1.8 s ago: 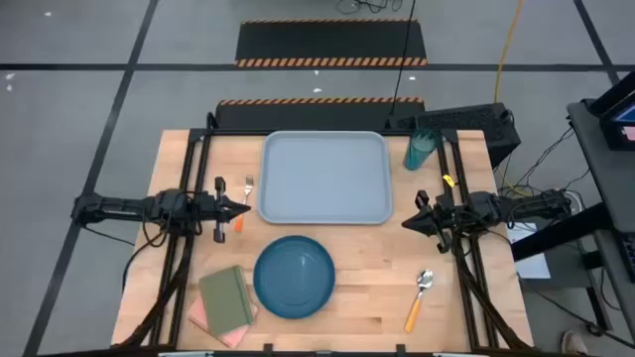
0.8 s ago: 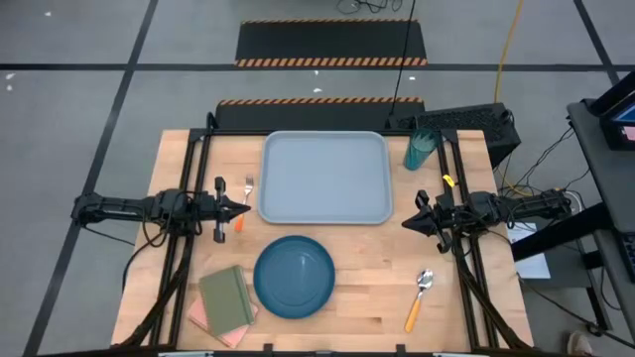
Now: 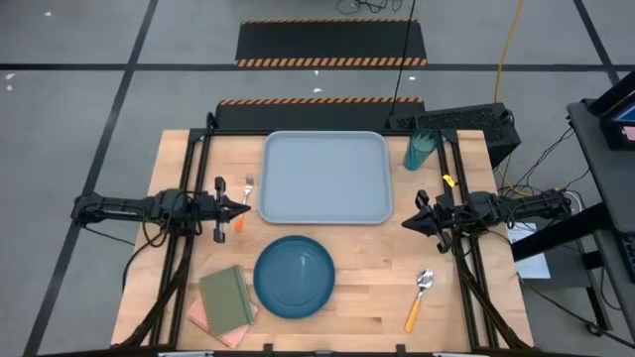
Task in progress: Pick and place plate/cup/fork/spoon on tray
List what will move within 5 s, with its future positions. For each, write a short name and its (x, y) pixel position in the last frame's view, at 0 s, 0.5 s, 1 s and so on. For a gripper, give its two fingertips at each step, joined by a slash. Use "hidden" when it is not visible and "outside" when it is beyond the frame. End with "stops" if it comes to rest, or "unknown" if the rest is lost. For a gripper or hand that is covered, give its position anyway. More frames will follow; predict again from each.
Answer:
robot's left gripper: (251, 208)/(251, 209) (251, 208)/(251, 209) (251, 208)/(251, 209) (251, 208)/(251, 209) (251, 208)/(251, 209) (251, 208)/(251, 209) (250, 207)/(250, 208) (233, 196)/(232, 197) (234, 193)/(233, 194) (262, 237)/(262, 238) (281, 274)/(278, 281)
robot's right gripper: (402, 227)/(402, 227) (402, 227)/(402, 227) (402, 227)/(402, 227) (402, 227)/(402, 227) (402, 227)/(402, 227) (402, 227)/(402, 227) (403, 226)/(403, 226) (406, 217)/(406, 217) (406, 217)/(406, 217) (399, 214)/(399, 214) (392, 211)/(392, 211)

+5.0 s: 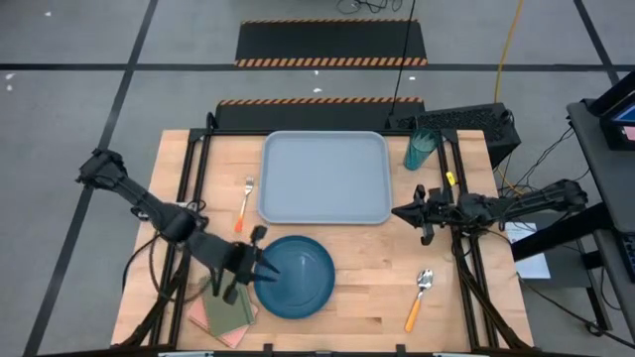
teal plate: (294, 277) (294, 277) (294, 277) (294, 277) (295, 274) (302, 261) (311, 242) (320, 222) (319, 210) (317, 197) (319, 231)
robot's left gripper: (281, 274)/(278, 281) (284, 302)/(278, 314) (286, 315)/(280, 331) (287, 312)/(283, 325) (284, 313)/(284, 313) (284, 315)/(284, 316) (288, 302)/(287, 302) (303, 265)/(303, 265) (309, 238)/(309, 239) (309, 237)/(309, 238) (314, 269)/(313, 269)
robot's right gripper: (392, 211)/(392, 211) (384, 213)/(384, 213) (381, 225)/(381, 225) (381, 227)/(381, 227) (381, 227)/(381, 227) (383, 228)/(383, 228) (383, 226)/(383, 226) (383, 231)/(383, 231) (383, 232)/(383, 232) (384, 222)/(384, 222) (388, 208)/(388, 208)

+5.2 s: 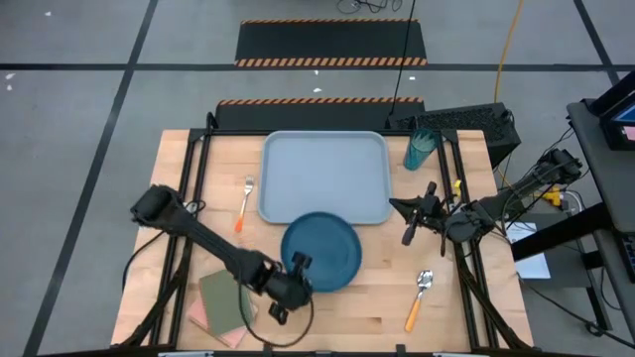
teal plate: (320, 252) (317, 269) stops
translucent teal cup: (420, 149) (420, 149) (420, 149) (420, 149) (420, 149) (420, 149) (420, 147) hidden hidden (374, 139) (376, 137)
robot's left gripper: (308, 290)/(308, 290) (304, 307)/(303, 308) (305, 301)/(303, 306) (303, 290)/(301, 296) (304, 284)/(302, 290) (305, 283)/(302, 289) (307, 284)/(305, 290) (314, 278)/(312, 283) (320, 279)/(317, 284) stops
robot's right gripper: (391, 200)/(391, 200) (399, 169)/(399, 169) (402, 161)/(405, 159) (399, 150)/(409, 142) (406, 149)/(418, 141) (411, 151)/(418, 145) (413, 152)/(413, 152) (391, 153)/(391, 153) (375, 141)/(375, 141) stops

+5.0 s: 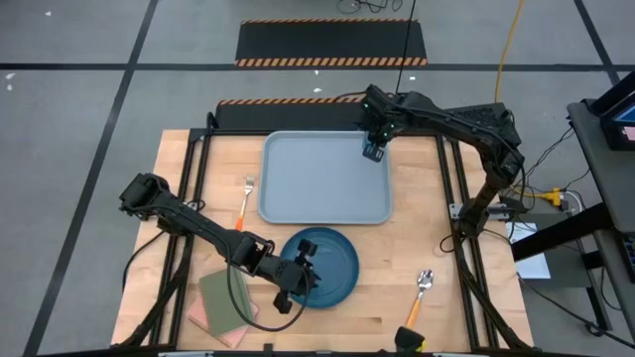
teal plate: (319, 268) (319, 268) (319, 268) (319, 268) (319, 268) (319, 268) (319, 268) (319, 269) (320, 251) (321, 222) (326, 195)
robot's left gripper: (321, 279)/(318, 285) (320, 279)/(318, 285) (320, 279)/(318, 285) (319, 279)/(317, 285) (296, 296)/(293, 302) (288, 307)/(283, 318) (300, 293)/(294, 307) (300, 302)/(299, 302) (303, 285)/(302, 286) (308, 256)/(308, 257) (318, 226)/(318, 227)
robot's right gripper: (372, 139)/(372, 139) (372, 141)/(372, 140) (370, 138)/(373, 133) (362, 140)/(367, 131) (357, 175)/(362, 164) (348, 247)/(348, 234) (354, 256)/(354, 244) (355, 256)/(354, 244) (358, 252)/(357, 239) (366, 252)/(365, 240) (373, 252)/(373, 239)

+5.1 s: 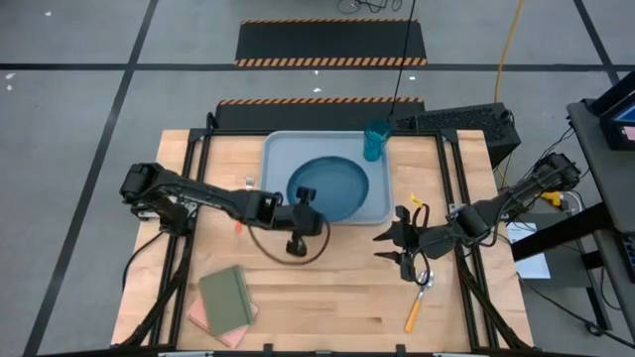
teal plate: (327, 189) (324, 179) (325, 178) (325, 178) (327, 178) stops
robot's left gripper: (321, 220)/(321, 221) (323, 210)/(323, 210) (325, 207)/(325, 208) (326, 205)/(326, 209) (321, 201)/(321, 208) (291, 182)/(294, 189) (289, 177)/(292, 184) (287, 180)/(290, 187) (276, 195)/(280, 201) (258, 204)/(263, 208) (238, 207)/(244, 210)

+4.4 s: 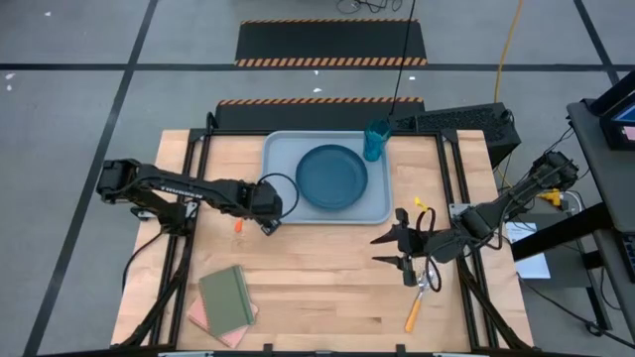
orange-handled fork: (244, 203) (244, 203) (244, 203) (244, 203) (244, 203) (245, 204) (248, 202) (261, 191) (283, 179) (286, 181) (291, 180)
robot's left gripper: (262, 204)/(267, 210) (240, 207)/(245, 211) (241, 204)/(247, 207) (244, 197)/(250, 200) (244, 197)/(250, 199) (247, 199)/(248, 199) (246, 194)/(246, 195) (268, 180)/(268, 180) (286, 172)/(287, 172) (285, 172)/(285, 172) (299, 171)/(300, 171)

